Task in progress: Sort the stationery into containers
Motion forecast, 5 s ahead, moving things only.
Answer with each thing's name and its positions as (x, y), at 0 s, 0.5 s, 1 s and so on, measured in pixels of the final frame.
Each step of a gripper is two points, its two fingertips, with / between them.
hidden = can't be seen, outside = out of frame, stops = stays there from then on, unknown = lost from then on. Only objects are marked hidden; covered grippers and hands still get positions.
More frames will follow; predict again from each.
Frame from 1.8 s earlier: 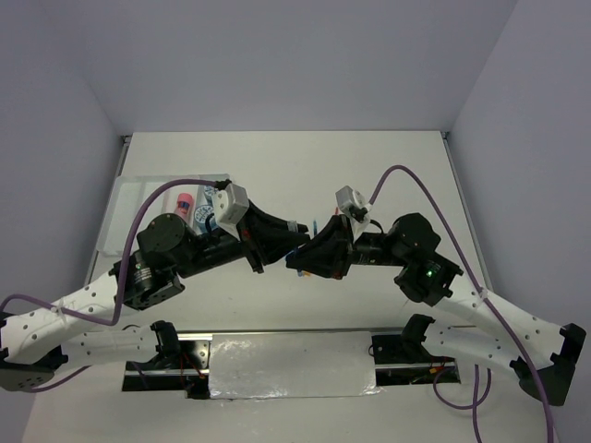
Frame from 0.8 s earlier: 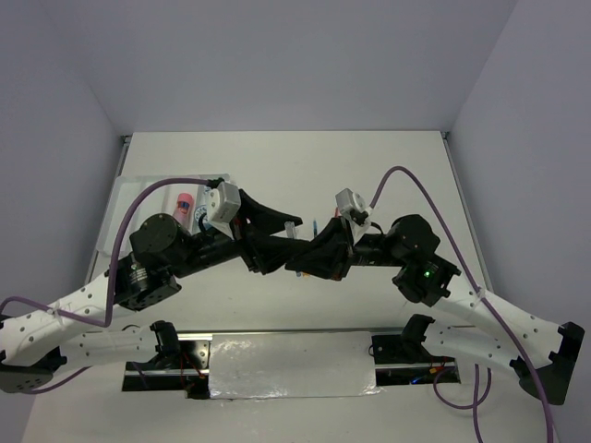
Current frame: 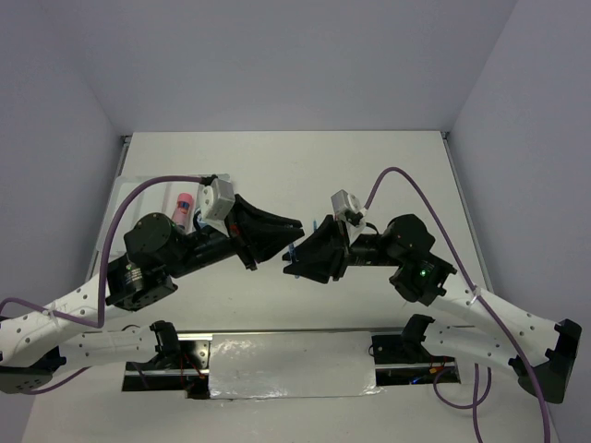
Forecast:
blue pen with clear cap: (293, 251) (293, 249) (294, 250) (290, 240) (199, 199) (159, 198) (147, 213) (150, 214) (159, 209) hidden hidden
robot's left gripper: (301, 224)/(303, 229) (302, 225)/(304, 230) (301, 222)/(309, 238) (304, 232)/(305, 234) (187, 147)/(190, 147) (140, 194)/(142, 193) (137, 201)/(139, 201) (127, 203)/(152, 197) (129, 170)/(164, 158) (143, 232)/(177, 223) (151, 229)/(185, 222)
robot's right gripper: (283, 268)/(282, 257) (281, 264)/(281, 257) (282, 262)/(282, 260) (282, 271)/(283, 245) (305, 237)/(330, 224) (314, 259)/(334, 241) (320, 271)/(335, 251) (317, 275)/(332, 254) (308, 248)/(334, 243) (320, 227)/(335, 226) (334, 218)/(344, 218)

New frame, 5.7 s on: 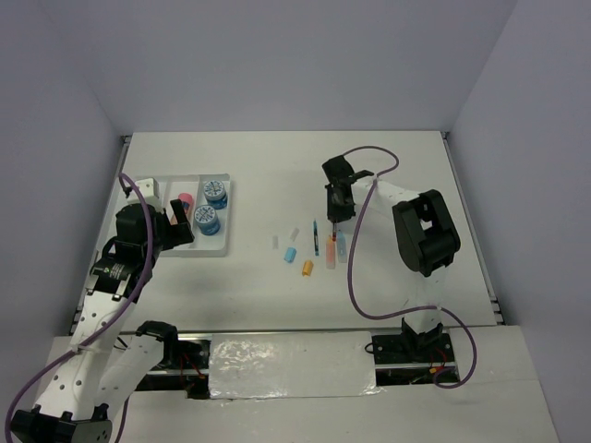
red pen: (335, 224) (334, 224) (335, 218) (344, 202) (345, 229) (344, 235) (330, 245) (301, 268) (285, 260) (282, 253) (282, 254)
clear pen cap: (275, 242) (275, 242) (275, 242) (275, 242) (275, 242) (275, 242) hidden hidden (279, 215) stops
robot's left gripper: (153, 229)/(187, 223) (153, 229)/(187, 223) (160, 229)/(193, 223) (245, 210)/(272, 212) (267, 233)/(285, 234) (265, 238)/(276, 238) (270, 241)/(274, 241) (270, 208)/(275, 207) (275, 207)/(279, 207) stops
robot's right gripper: (333, 220)/(338, 221) (334, 222)/(337, 222) (322, 219)/(323, 219) (340, 188)/(342, 189) (345, 230)/(346, 230) (342, 232)/(344, 232) (332, 239)/(333, 238) (293, 269)/(294, 269) (283, 252)/(284, 252) stops

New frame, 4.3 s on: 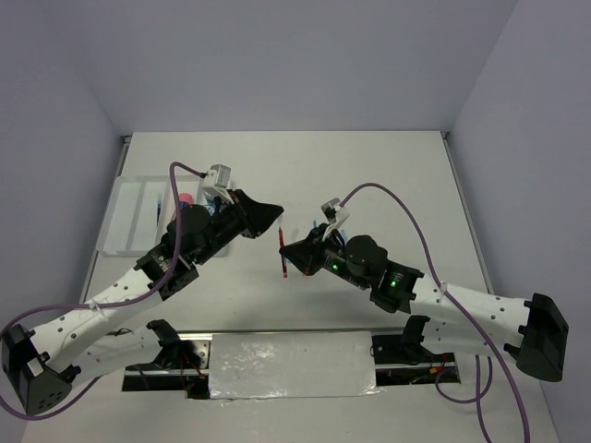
red pen: (283, 252) (282, 254) (282, 252) (281, 247) (278, 242) (277, 231) (275, 226) (275, 230) (274, 238) stops
clear pen cap: (280, 215) (278, 213) (279, 217) (278, 216) (276, 213) (275, 204) (272, 201) (272, 208) (272, 219) (276, 217) (275, 215)
robot's left gripper: (277, 207)/(281, 207) (276, 206)/(280, 206) (276, 210)/(280, 210) (277, 209)/(281, 210) (275, 208)/(279, 209) (271, 207)/(280, 214) (266, 209)/(276, 219) (277, 217)/(278, 219) (277, 233)/(278, 236) (269, 213)/(281, 247) (254, 184)/(271, 203)
robot's right gripper: (281, 249)/(282, 248) (280, 251)/(280, 251) (281, 250)/(282, 249) (280, 245)/(281, 244) (278, 238)/(279, 237) (271, 225)/(272, 225) (273, 225)/(274, 224) (271, 229)/(272, 227) (261, 245)/(264, 240) (263, 246)/(264, 243) (267, 240)/(268, 238)

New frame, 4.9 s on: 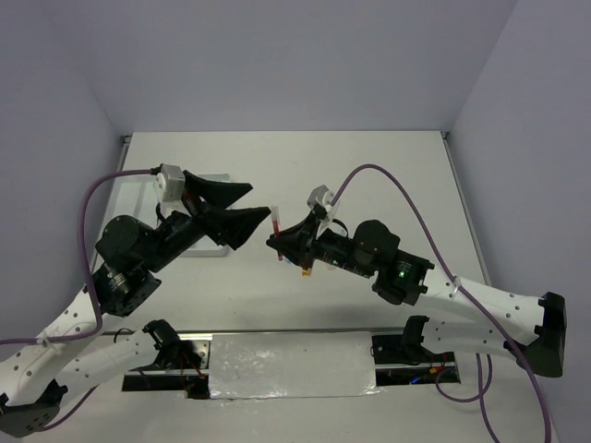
red pen: (278, 235) (277, 232) (278, 231) (281, 232) (284, 234) (290, 238) (293, 240) (268, 227) hidden (154, 214) (146, 220)
clear pen cap: (275, 215) (274, 212) (274, 210) hidden hidden hidden (295, 217) (295, 217) hidden hidden hidden
robot's left gripper: (252, 185)/(270, 207) (272, 191)/(282, 200) (279, 197)/(282, 200) (280, 190)/(283, 193) (286, 205)/(288, 208) (281, 204)/(296, 217) (291, 217)/(303, 231) (297, 220)/(299, 222) (190, 179)/(193, 179) (141, 187)/(144, 187) (137, 199)/(155, 197)
robot's right gripper: (267, 240)/(268, 238) (267, 235)/(269, 233) (268, 235)/(270, 233) (270, 224)/(271, 222) (276, 236)/(277, 233) (281, 246)/(282, 244) (281, 245)/(282, 242) (278, 250)/(284, 237) (290, 245)/(312, 231) (304, 260)/(321, 243) (310, 265)/(327, 246)

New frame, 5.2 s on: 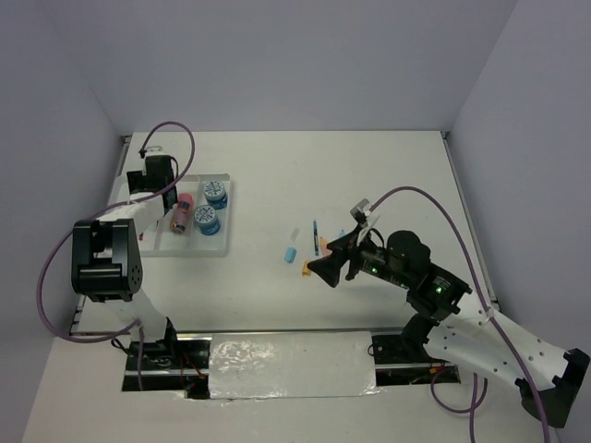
blue pen: (316, 237) (316, 237) (316, 237) (316, 237) (316, 237) (315, 237) (312, 237) (320, 207) (366, 232) (363, 246) (361, 247)
robot's left gripper: (135, 199)/(160, 196) (145, 180)/(182, 175) (142, 227)/(177, 221) (150, 226)/(185, 222) (152, 226)/(186, 222) (153, 226)/(187, 222) (155, 227)/(189, 222) (213, 210)/(243, 210) (288, 217)/(303, 223) (286, 231)/(299, 237) (288, 229)/(294, 232)
robot's right gripper: (307, 263)/(325, 246) (310, 230)/(325, 227) (308, 225)/(317, 224) (308, 227)/(317, 226) (309, 231)/(317, 230) (310, 236)/(318, 235) (311, 237)/(312, 237) (315, 216)/(315, 216) (367, 240)/(367, 240) (363, 245)/(363, 245) (360, 246)/(360, 246)

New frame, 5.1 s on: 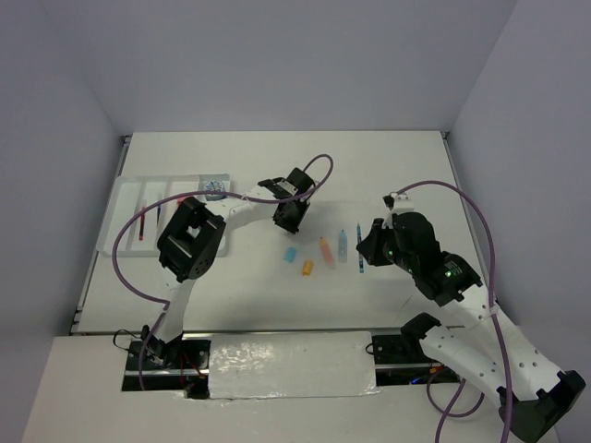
blue pen: (360, 247) (351, 252) (332, 256) (304, 268) (303, 259) (303, 254) (303, 252) (304, 247) (302, 239) (300, 231) (302, 231)
clear pen cap: (295, 234) hidden (314, 202) (318, 218) (308, 214) (302, 212) (302, 214) (302, 214) (301, 211) (297, 205) (304, 209)
robot's left gripper: (288, 230)/(293, 232) (293, 238)/(296, 239) (312, 202)/(315, 203) (316, 213)/(319, 215) (301, 205)/(303, 207) (301, 208)/(304, 209) (301, 209)/(304, 211) (301, 211)/(304, 213) (302, 209)/(305, 210) (297, 203)/(300, 206) (305, 221)/(309, 232)
robot's right gripper: (360, 246)/(360, 246) (352, 250)/(352, 250) (333, 252)/(333, 252) (303, 265)/(303, 265) (303, 257)/(303, 257) (302, 253)/(302, 252) (302, 251)/(302, 251) (303, 248)/(303, 248) (304, 236)/(304, 236) (298, 230)/(298, 230) (300, 233)/(300, 233)

